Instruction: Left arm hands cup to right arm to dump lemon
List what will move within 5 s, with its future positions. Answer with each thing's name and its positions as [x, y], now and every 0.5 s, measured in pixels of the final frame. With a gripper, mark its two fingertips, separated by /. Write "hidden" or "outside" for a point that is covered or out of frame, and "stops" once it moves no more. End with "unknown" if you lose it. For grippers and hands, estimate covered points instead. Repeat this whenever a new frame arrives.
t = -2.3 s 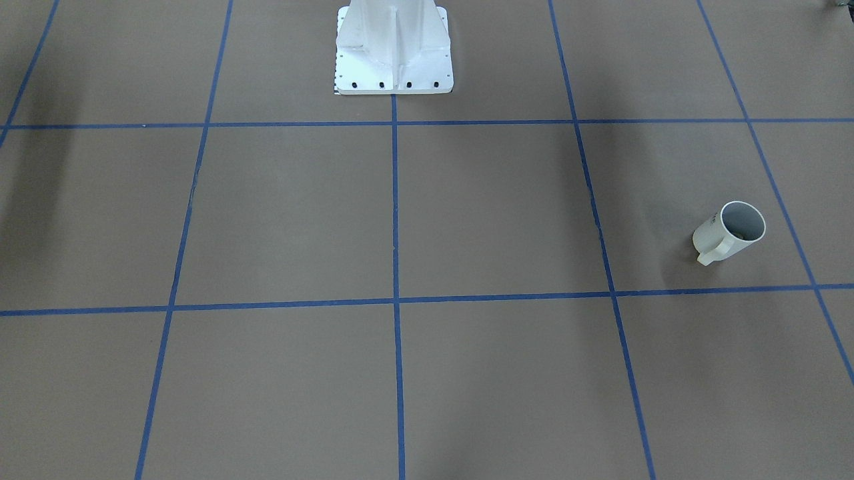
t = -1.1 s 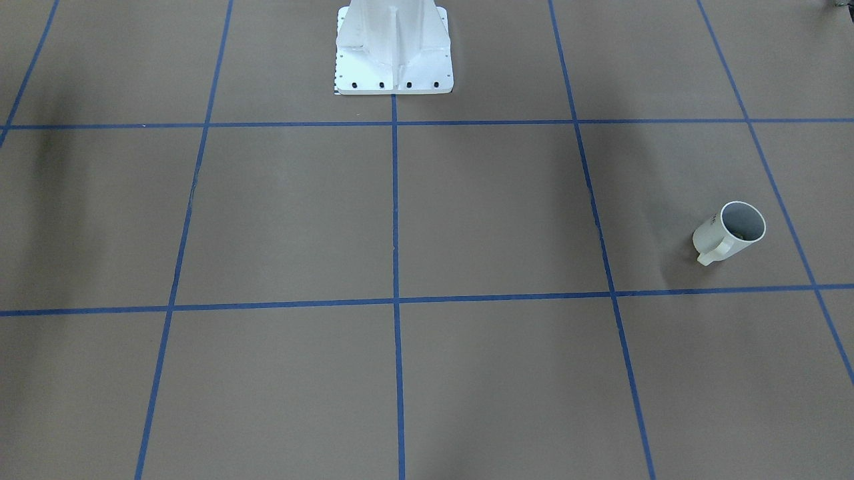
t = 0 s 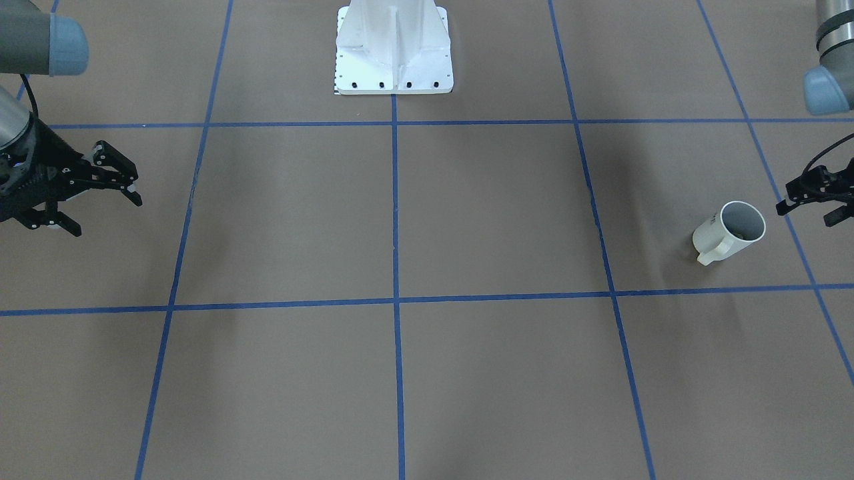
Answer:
white mug: [729, 232] [729, 232] [729, 232] [727, 231] [724, 230] [724, 244] [688, 273] [623, 269] [543, 249] [462, 228] [444, 218]
robot's left gripper: [822, 224]/[778, 213] [796, 232]/[753, 225] [769, 231]/[748, 228] [763, 230]/[747, 228] [755, 225]/[753, 224] [758, 238]/[757, 238] [728, 262]/[727, 263] [637, 255]/[636, 255] [532, 225]/[531, 226] [486, 204]/[485, 205] [468, 194]/[467, 195]
robot's right gripper: [138, 204]/[82, 232] [149, 205]/[93, 233] [150, 205]/[95, 233] [154, 204]/[98, 233] [170, 203]/[115, 237] [231, 221]/[174, 258] [323, 230]/[271, 262] [397, 214]/[352, 242] [445, 200]/[401, 224] stops

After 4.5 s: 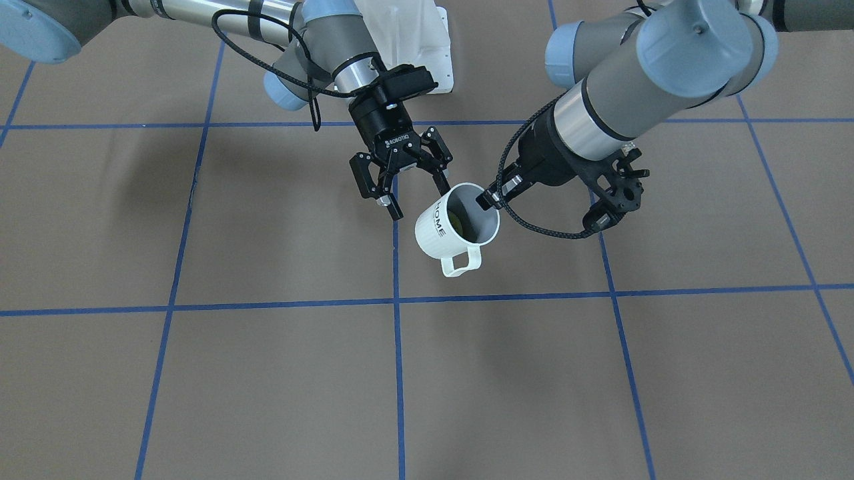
white mug: [456, 227] [443, 217] [430, 207] [425, 202] [422, 198] [416, 197] [385, 208] [299, 230] [214, 253] [88, 226] hidden
yellow-green lemon: [450, 225] [436, 216] [423, 206] [419, 201] [416, 197] [410, 197] [381, 206] [299, 225] [218, 244] [97, 219] hidden
robot's left gripper: [484, 203]/[483, 204] [467, 194]/[466, 195] [455, 186]/[454, 187] [448, 178]/[447, 179] [446, 174]/[445, 175] [455, 167]/[434, 179] [506, 178]/[463, 197] [612, 227]/[564, 232] [737, 262]/[678, 252] [838, 258]/[774, 240] outside/[807, 232]
robot's right gripper: [447, 198]/[402, 219] [447, 198]/[402, 218] [446, 199]/[400, 219] [446, 199]/[400, 219] [444, 199]/[400, 219] [436, 204]/[396, 222] [421, 211]/[380, 229] [372, 241]/[326, 264] [268, 254]/[212, 281] [134, 230]/[68, 252] [26, 185]/outside

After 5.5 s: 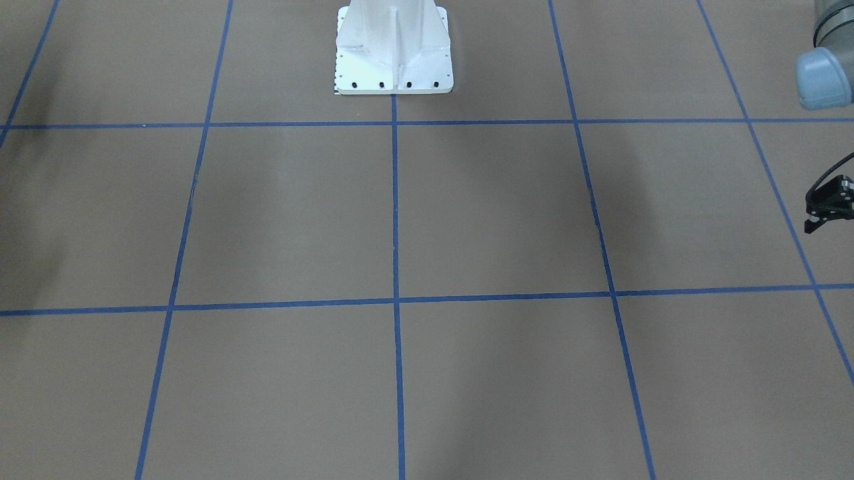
robot's left gripper: outside/[809, 230] outside/[808, 230] outside/[808, 230] outside/[808, 230] outside/[808, 229] outside/[808, 229] outside/[808, 229] outside/[808, 228] outside/[808, 226] outside/[802, 223] [837, 233]/[779, 219]

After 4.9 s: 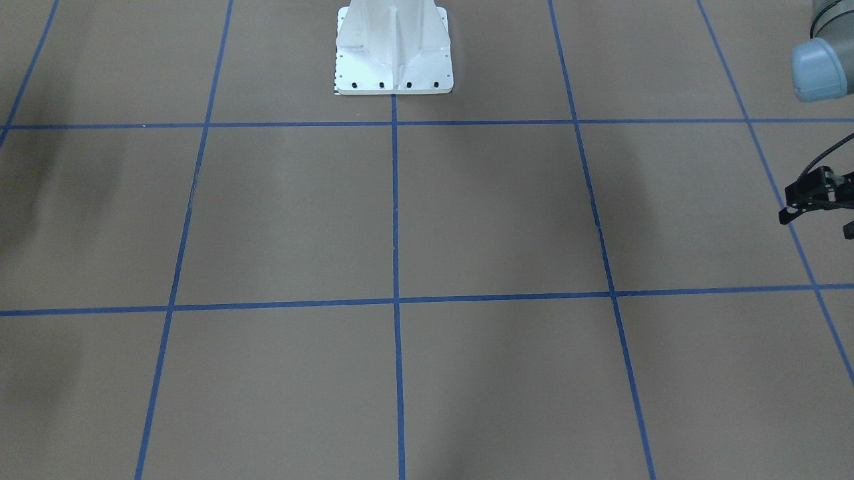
white mug: hidden hidden hidden [90, 313] [247, 286] [337, 270] [365, 257] [377, 244] [386, 233] [388, 229] [389, 225]
robot's left gripper: [841, 234]/[782, 220] [801, 223]/[748, 213] [742, 213]/[693, 209] [646, 192]/[598, 193] [580, 189]/[532, 200] [521, 208]/[474, 220] [485, 206]/[436, 220] [459, 209]/[410, 220] [445, 210]/[409, 218] [437, 216]/[412, 222] [436, 222]/[413, 227]
robot's right gripper: outside outside [38, 294]/outside [128, 307]/[64, 343] [273, 290]/[216, 311] [363, 273]/[312, 289] [388, 263]/[342, 276] [401, 248]/[355, 258] [405, 244]/[358, 255] [406, 241]/[359, 251] [409, 235]/[363, 244]

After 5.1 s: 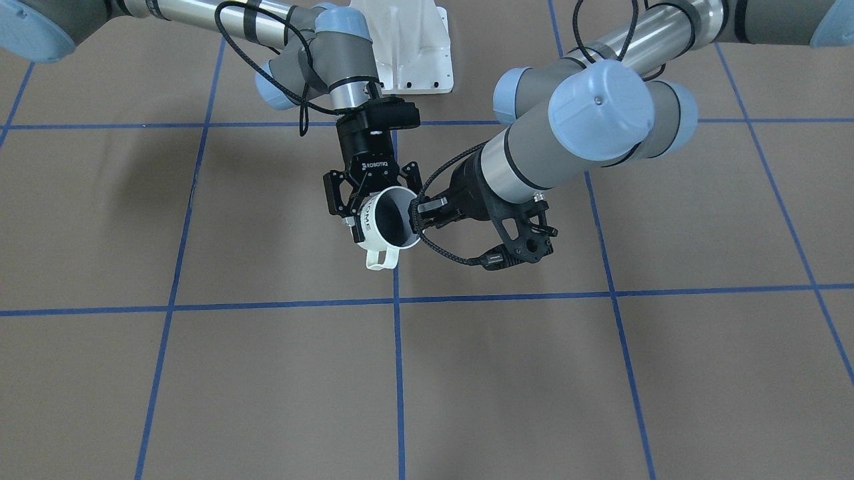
white mug: [390, 224] [390, 224] [388, 227] [387, 231] [388, 238] [394, 248] [401, 258] [420, 264] [458, 264] [496, 264] [579, 271]
robot's left gripper: [435, 222]/[413, 227] [430, 221]/[413, 224] [424, 221]/[416, 222] [420, 222]/[418, 223] [421, 225]/[418, 225] [424, 233]/[422, 233] [432, 247]/[430, 248] [447, 260]/[445, 261] [472, 264]/[470, 264] [530, 258]/[528, 258] [609, 269]/[607, 269]
robot's right gripper: [409, 234]/[363, 243] [410, 234]/[364, 243] [408, 234]/[362, 243] [408, 232]/[357, 241] [409, 221]/[357, 231] [415, 187]/[363, 200] [412, 168]/[359, 183] [369, 216]/[312, 239] [274, 247]/[210, 271] [151, 257]/[82, 276] [52, 255]/outside

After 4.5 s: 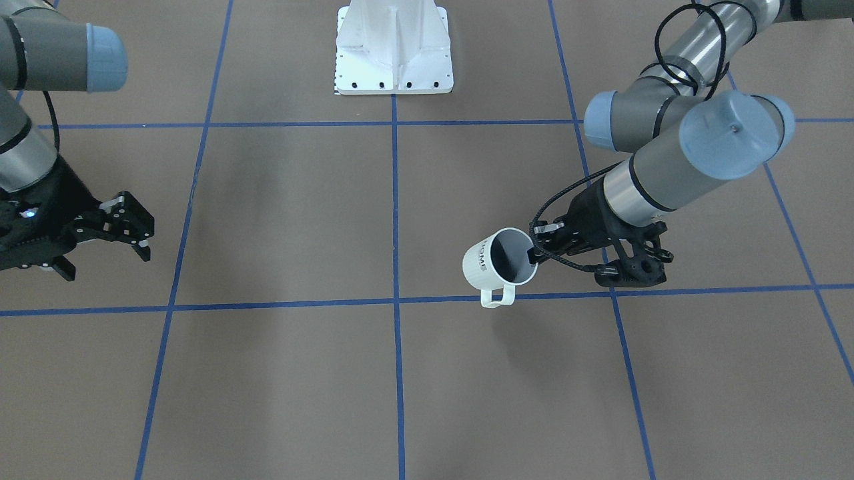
white mug: [499, 264] [585, 271] [629, 261] [668, 249] [708, 236] stops
robot's left gripper: [535, 259]/[533, 259] [616, 269]/[614, 269] [710, 251]/[708, 251] [740, 232]/[738, 231] [742, 231]/[737, 230] [786, 235]/[740, 222] outside/[851, 201] outside outside outside outside
robot's right gripper: [144, 257]/[74, 276] [43, 254]/outside outside outside outside outside outside outside outside outside outside

